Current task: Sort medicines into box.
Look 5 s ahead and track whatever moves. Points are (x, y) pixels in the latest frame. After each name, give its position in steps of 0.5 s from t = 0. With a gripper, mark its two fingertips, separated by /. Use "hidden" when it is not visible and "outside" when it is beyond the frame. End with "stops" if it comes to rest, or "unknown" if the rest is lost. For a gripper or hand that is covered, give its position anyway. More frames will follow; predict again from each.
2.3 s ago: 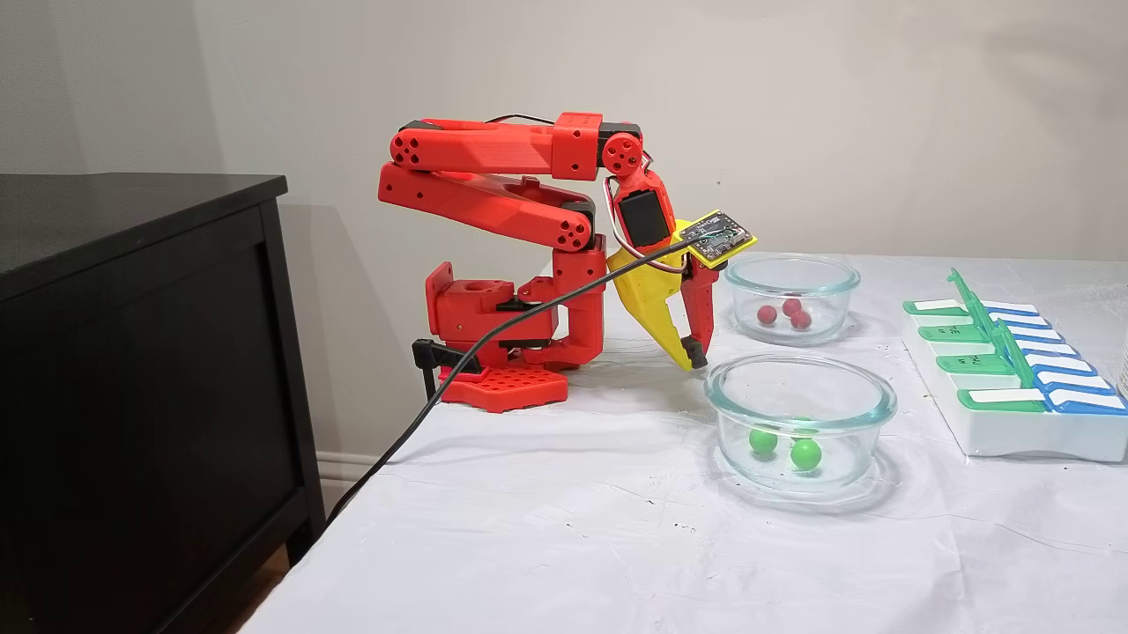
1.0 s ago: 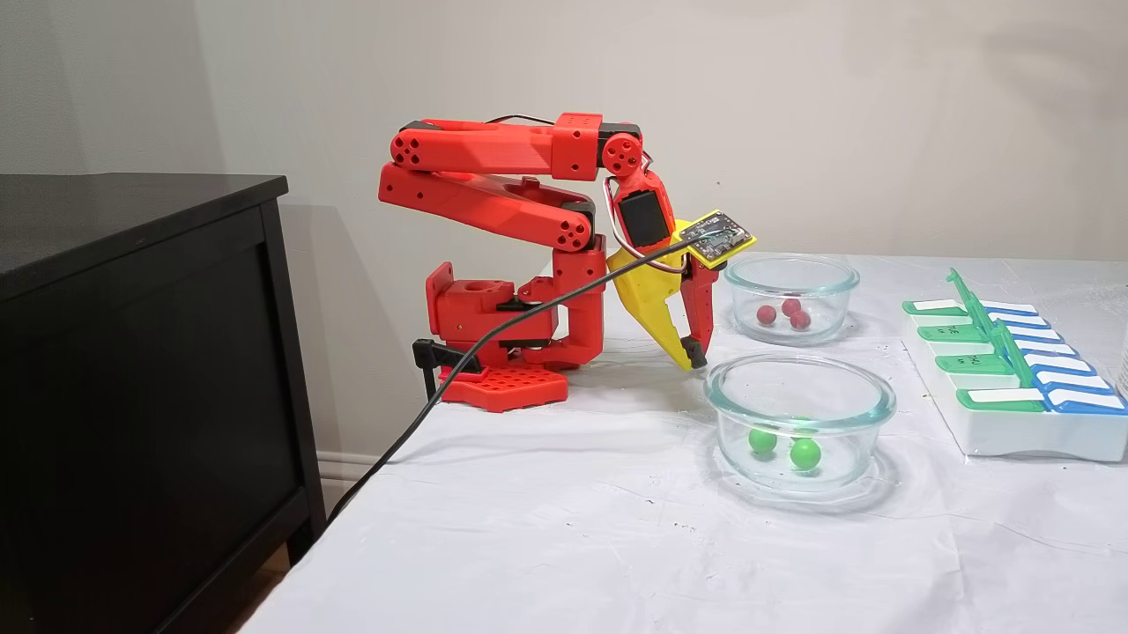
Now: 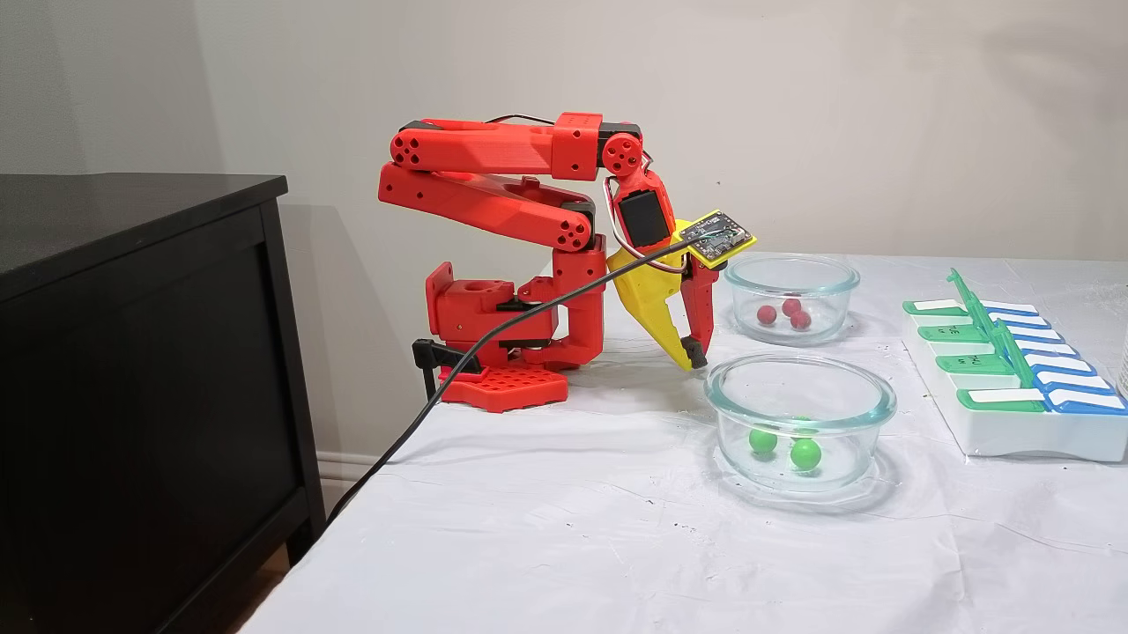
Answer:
yellow and red gripper: (689, 372)/(700, 365) (689, 372)/(700, 365) (689, 372)/(700, 365) (714, 326)/(726, 319) (749, 218)/(761, 211) (756, 222)/(769, 218) (765, 237)/(777, 233) (766, 262)/(782, 260) (763, 276)/(792, 271) (751, 289)/(788, 287) (756, 291)/(795, 287)

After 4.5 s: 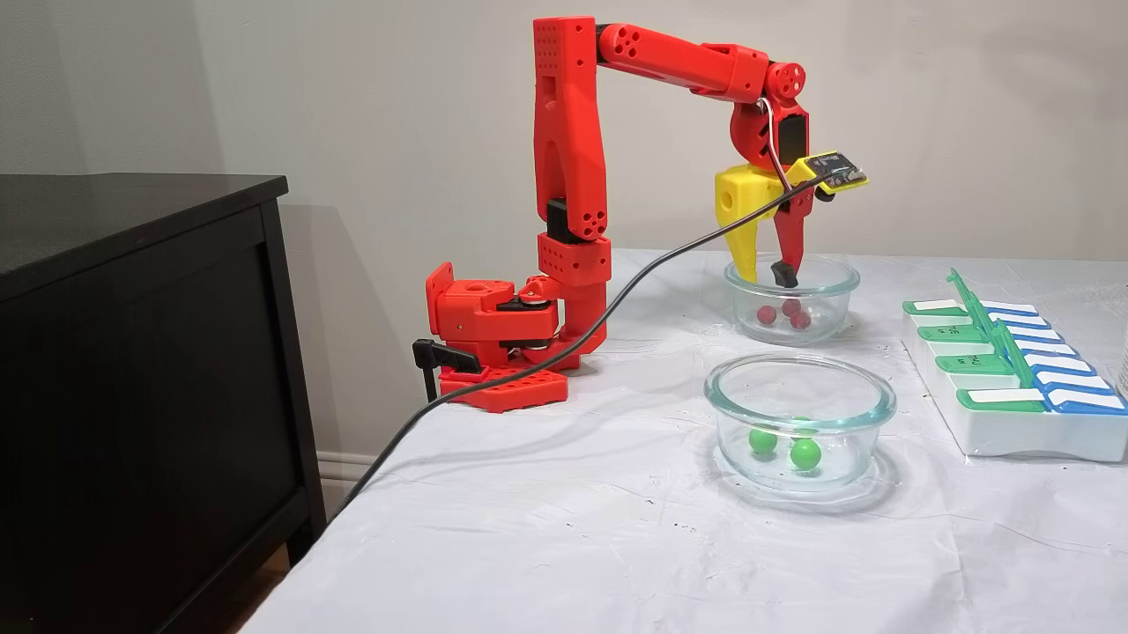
red ball: (791, 308) (791, 308) (791, 308) (788, 308) (779, 306) (770, 305) (764, 305) (761, 305) (758, 303) (756, 303) (774, 276)
red ball: (800, 319) (800, 319) (800, 319) (800, 319) (798, 318) (797, 317) (782, 318) (760, 317) stops
yellow and red gripper: (751, 289)/(788, 287) (756, 291)/(795, 287) (764, 299)/(796, 294) (766, 305)/(795, 299) (761, 306)/(791, 302) (755, 308)/(788, 305) (750, 301)/(785, 299) (745, 292)/(780, 291) (740, 301)/(772, 300) (741, 308)/(767, 305) (762, 283)/(785, 279)

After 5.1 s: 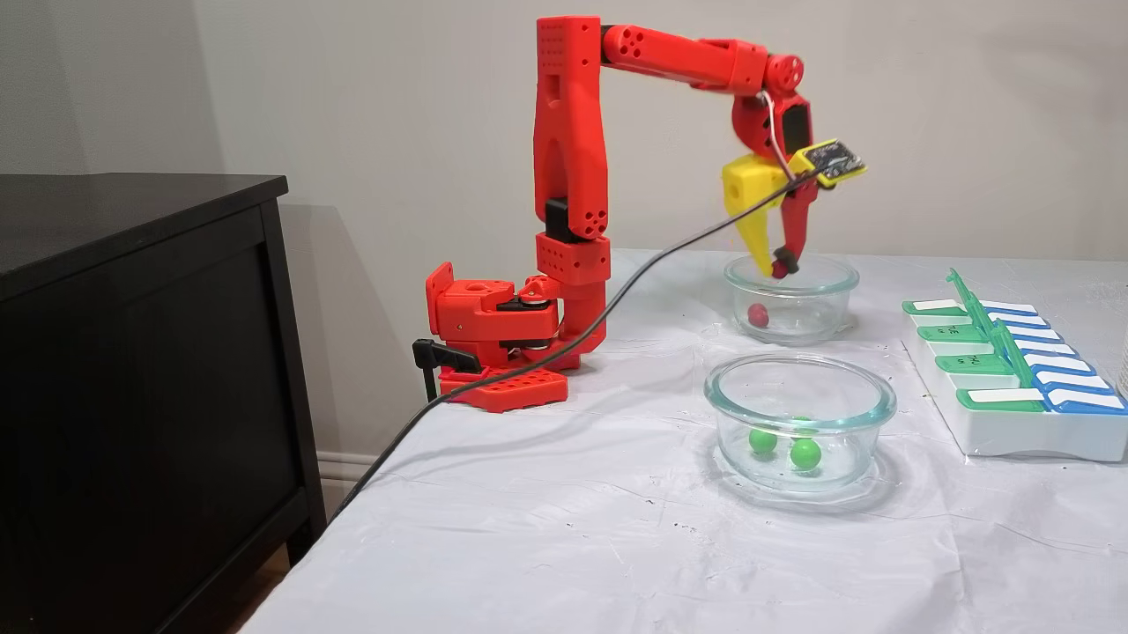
red ball: (779, 269) (864, 238) (915, 282) hidden hidden hidden hidden hidden hidden hidden hidden
yellow and red gripper: (767, 276)/(790, 273) (853, 247)/(880, 238) (901, 291)/(931, 282) (874, 286)/(898, 279) (848, 281)/(866, 277) (821, 276)/(834, 275) (773, 293)/(798, 292) (750, 304)/(784, 306) (743, 316)/(778, 317) stops

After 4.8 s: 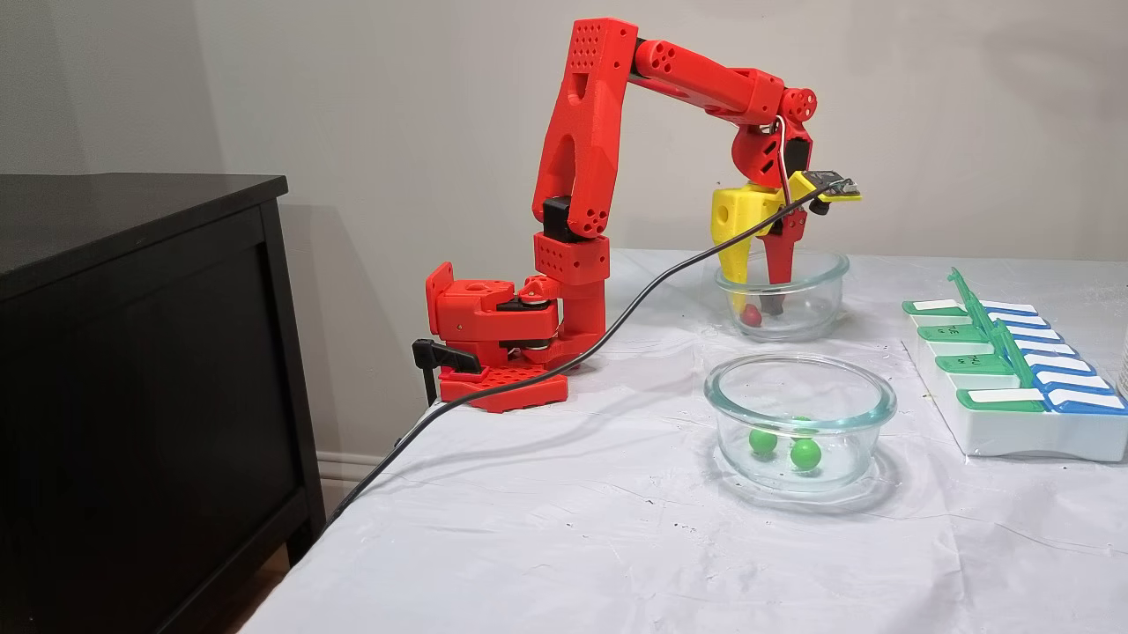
red ball: (749, 313) (749, 313) (749, 313) (756, 301) (812, 263) (891, 261) (942, 305) (965, 315) hidden hidden hidden
yellow and red gripper: (739, 315)/(772, 315) (739, 317)/(767, 316) (739, 318)/(762, 317) (742, 308)/(767, 307) (796, 273)/(823, 270) (879, 273)/(908, 266) (931, 317)/(961, 310) (953, 328)/(983, 319) (957, 340)/(989, 326) (942, 345)/(982, 328) (873, 296)/(900, 286)

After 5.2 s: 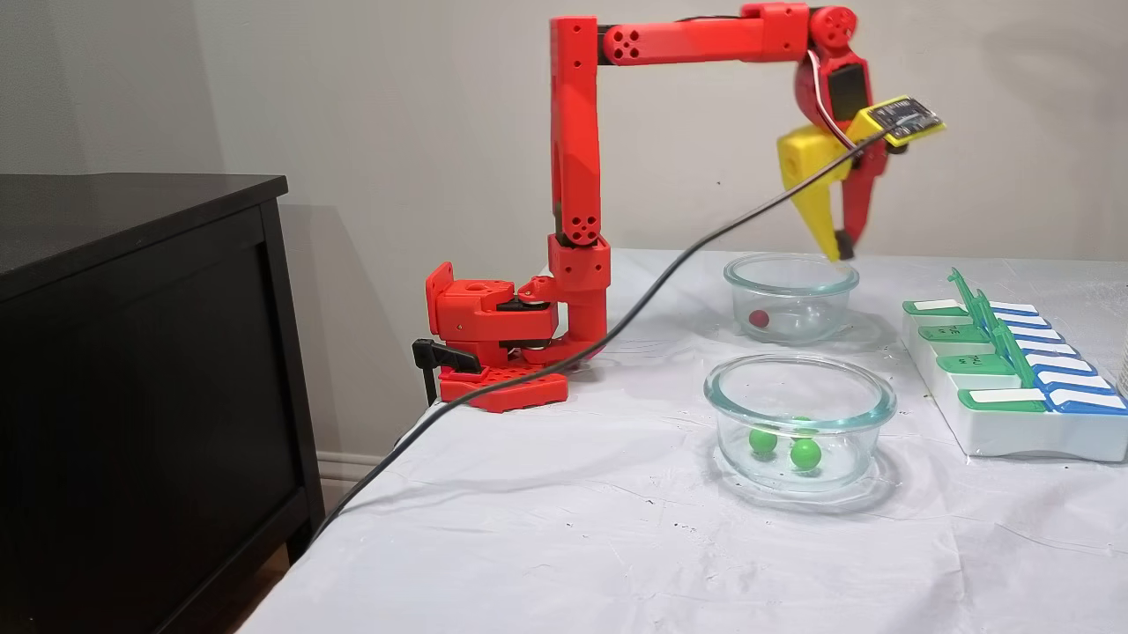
red ball: (758, 319) (758, 319) (758, 319) (758, 319) (758, 319) (755, 313) (805, 306) (869, 299) (932, 292) (955, 335) (978, 356)
yellow and red gripper: (834, 262)/(848, 259) (785, 284)/(799, 282) (766, 303)/(776, 298) (760, 321)/(767, 311) (759, 328)/(764, 315) (754, 322)/(760, 310) (801, 317)/(815, 306) (861, 313)/(883, 303) (922, 308)/(952, 299) (945, 352)/(976, 342) (969, 373)/(999, 363)

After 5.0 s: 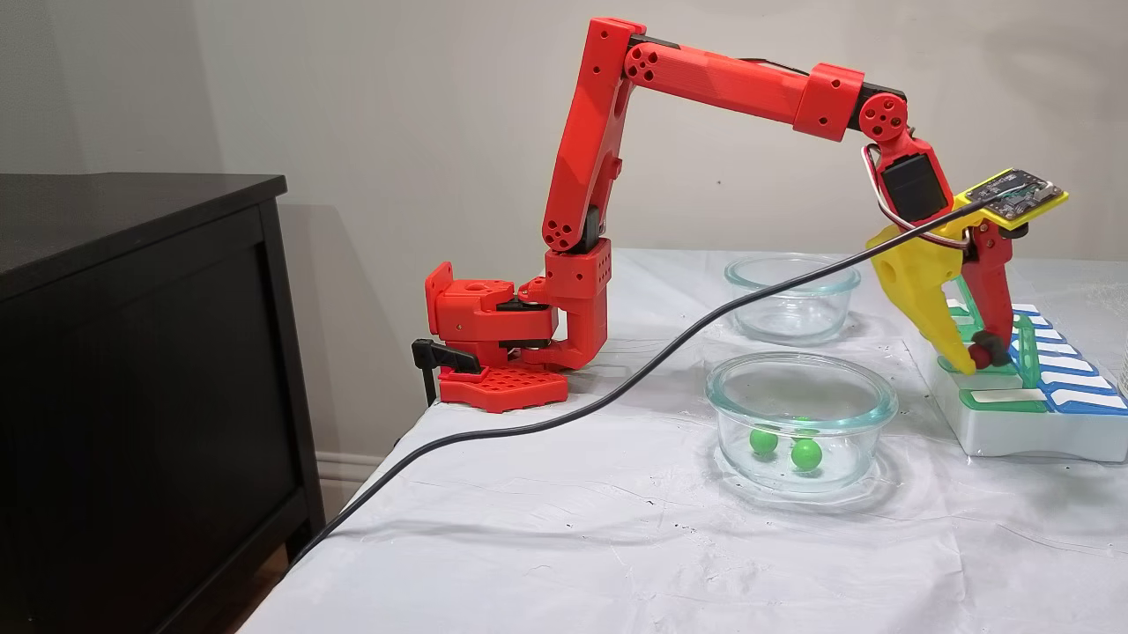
yellow and red gripper: (969, 373)/(999, 363) (965, 379)/(1018, 360) (902, 356)/(933, 349) (832, 347)/(848, 346) (802, 363)/(826, 362) (794, 383)/(829, 383) (785, 400)/(830, 401) (769, 415)/(812, 416) (761, 421)/(800, 421) (781, 407)/(821, 409) (785, 417)/(826, 417)

